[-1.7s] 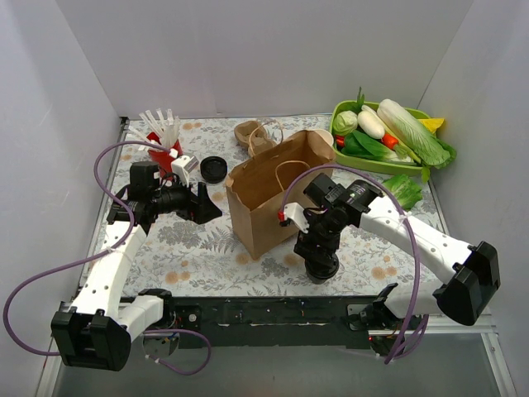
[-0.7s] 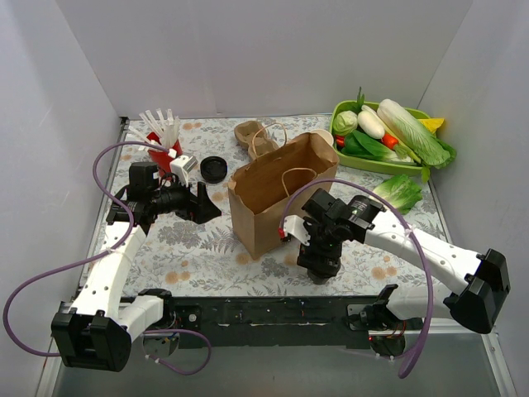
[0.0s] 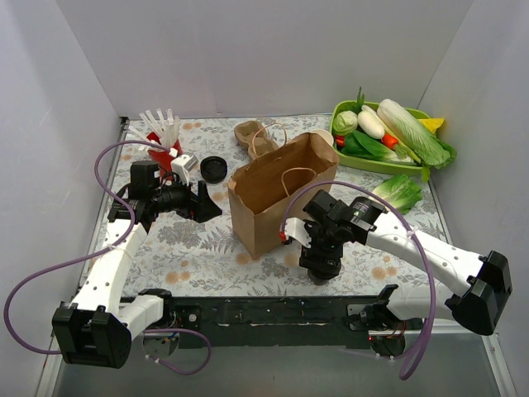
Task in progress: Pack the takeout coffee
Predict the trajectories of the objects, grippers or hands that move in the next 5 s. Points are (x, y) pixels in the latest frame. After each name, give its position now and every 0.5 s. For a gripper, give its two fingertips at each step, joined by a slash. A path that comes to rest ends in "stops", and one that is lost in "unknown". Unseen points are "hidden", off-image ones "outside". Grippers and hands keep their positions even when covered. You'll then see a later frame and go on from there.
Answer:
brown paper bag: (281, 195) (281, 195) (281, 195) (281, 195) (281, 195) (281, 195) (280, 198) (290, 215) (303, 233) (301, 229) (301, 225)
black lidded coffee cup: (321, 270) (322, 271) (323, 272) (323, 263) (335, 189) (320, 151) hidden hidden (320, 229) (301, 232) hidden
robot's left gripper: (204, 203)/(221, 210) (205, 203)/(222, 211) (205, 205)/(221, 212) (208, 180)/(223, 191) (236, 144)/(247, 155) (250, 156)/(258, 165) (239, 142)/(250, 157) (228, 145)/(242, 156) (228, 161)/(242, 169) (225, 164)/(240, 172) (226, 167)/(241, 174)
robot's right gripper: (321, 274)/(321, 248) (323, 279)/(320, 253) (324, 280)/(319, 253) (333, 274)/(326, 246) (340, 219)/(343, 181) (327, 162)/(341, 125) (322, 155)/(328, 123) (349, 220)/(348, 186) (339, 243)/(330, 212) (316, 241)/(301, 215) (320, 235)/(305, 210)

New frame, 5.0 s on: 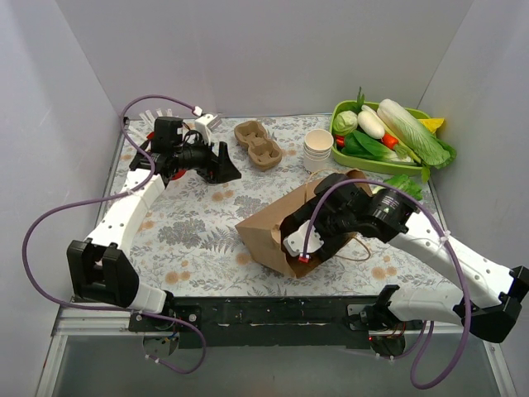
brown paper bag: (301, 225) (299, 223) (299, 221) (299, 220) (297, 218) (296, 216) (295, 216) (292, 216) (294, 216) (295, 216) (291, 213)
robot's left gripper: (226, 167)/(241, 174) (231, 170)/(244, 177) (232, 172)/(245, 179) (232, 176)/(244, 183) (232, 177)/(244, 184) (232, 178)/(244, 185) (232, 180)/(243, 186) (230, 184)/(242, 190) (229, 184)/(241, 191) (227, 172)/(240, 182) (199, 143)/(219, 149)
robot's right gripper: (320, 234)/(305, 210) (325, 222)/(312, 198) (319, 220)/(305, 198) (319, 219)/(304, 198) (320, 218)/(304, 197) (317, 218)/(299, 200) (320, 222)/(300, 205) (317, 222)/(297, 206) (318, 222)/(299, 203) (321, 216)/(301, 192) (314, 195)/(300, 166)

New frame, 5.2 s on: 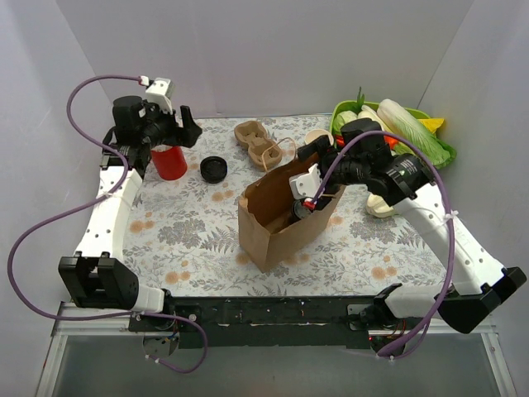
white wrapped straw: hidden (153, 146) (153, 146) (153, 146) (153, 145) (153, 144) (153, 144) (153, 144) (155, 144) (155, 143) (155, 133)
robot's left gripper: (179, 125)/(201, 129) (152, 123)/(169, 122) (152, 137)/(162, 137) (151, 140)/(160, 139) (155, 142)/(156, 142) (145, 125)/(146, 125) (148, 130)/(149, 130) (147, 137)/(157, 137) (153, 143)/(159, 143) (154, 146)/(156, 146) (142, 122)/(143, 122)
robot's right gripper: (307, 181)/(298, 150) (294, 134)/(305, 100) (300, 112)/(323, 80) (300, 112)/(324, 80) (300, 112)/(324, 80) (300, 113)/(324, 81) (299, 115)/(323, 83) stops

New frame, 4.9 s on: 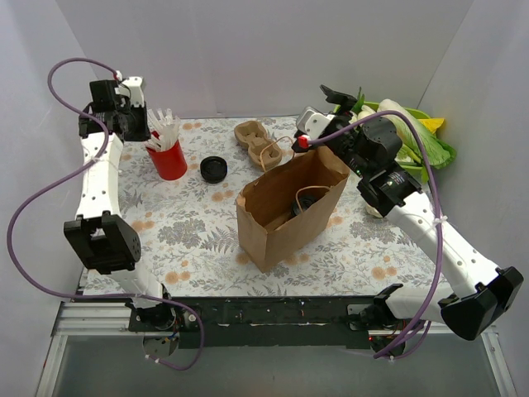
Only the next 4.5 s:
white wrapped straw: (153, 141) (163, 103) (221, 156) (241, 169) (267, 189) (280, 200) (281, 198) (276, 190) (272, 182) (278, 181)
robot's left gripper: (149, 134)/(150, 134) (127, 96)/(129, 97) (181, 160)/(182, 162) (193, 162)/(193, 163) (237, 157)/(241, 165) (232, 151)/(239, 172) (285, 185)/(285, 204) (282, 186)/(283, 188) (269, 186)/(269, 188) (282, 151)/(289, 179)
robot's right gripper: (299, 117)/(321, 86) (303, 107)/(328, 76) (362, 67)/(400, 48) (367, 77)/(405, 59) (368, 75)/(408, 57) (339, 100)/(370, 69) (334, 110)/(365, 79) (340, 113)/(373, 83) stops

